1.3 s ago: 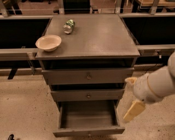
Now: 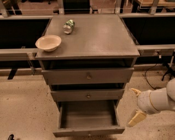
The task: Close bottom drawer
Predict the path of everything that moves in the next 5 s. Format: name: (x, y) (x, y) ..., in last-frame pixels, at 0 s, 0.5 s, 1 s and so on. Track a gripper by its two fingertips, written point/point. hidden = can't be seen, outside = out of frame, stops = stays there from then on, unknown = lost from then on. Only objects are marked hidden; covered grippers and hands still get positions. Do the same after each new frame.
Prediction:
white gripper with yellow fingers: (130, 89)/(128, 126) (128, 93)/(126, 127) (126, 96)/(125, 128) (123, 100)/(122, 131) (120, 105)/(120, 134) (118, 109)/(119, 136) (112, 115)/(115, 135) (109, 128)/(109, 134) (105, 133)/(105, 136) (102, 136)/(103, 138) (101, 136)/(102, 138)

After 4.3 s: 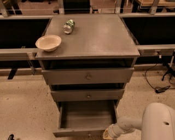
gray bottom drawer with knob: (89, 119) (89, 119) (89, 119) (89, 118) (89, 116) (89, 116) (89, 116) (89, 116) (89, 115) (88, 114) (88, 113)
white gripper with yellow fingers: (103, 136)/(103, 138) (101, 136)/(102, 138) (101, 136)/(102, 138) (102, 134)/(103, 139) (102, 127)/(106, 139) (101, 128)/(104, 139) (97, 131)/(98, 139) (96, 133)/(97, 136) (96, 131)/(96, 136) (95, 128)/(96, 136) (95, 126)/(97, 137)

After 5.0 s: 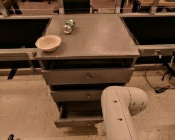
white gripper with yellow fingers: (95, 126)/(97, 137) (95, 130)/(95, 132) (92, 130)/(92, 131) (92, 129)/(92, 131) (93, 129)/(93, 131) (94, 129)/(94, 131) (95, 129)/(95, 130) (95, 127)/(95, 129) (94, 127)/(95, 128) (94, 126)/(94, 129) (95, 124)/(94, 133)

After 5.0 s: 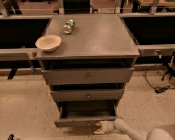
gray bottom drawer with knob: (88, 113) (88, 110) (88, 109) (88, 109) (88, 109) (88, 109) (88, 109) (88, 109) (88, 109) stops
white gripper with yellow fingers: (95, 124)/(94, 133) (96, 119)/(96, 137) (97, 117)/(96, 135) (95, 121)/(95, 130) (94, 122)/(94, 124) (93, 121)/(93, 123) (94, 120)/(94, 122) (94, 120)/(93, 123) (94, 117)/(94, 126) (95, 114)/(95, 131) (94, 114)/(94, 128)

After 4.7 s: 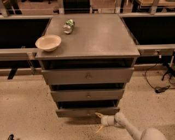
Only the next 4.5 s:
white gripper with yellow fingers: (95, 113)/(96, 133) (93, 114)/(93, 125) (93, 115)/(93, 120) (93, 115)/(93, 116) (93, 115)/(93, 116) (93, 113)/(94, 121) (94, 110)/(94, 125) (95, 109)/(96, 128) (97, 109)/(98, 131) (99, 110)/(99, 132)

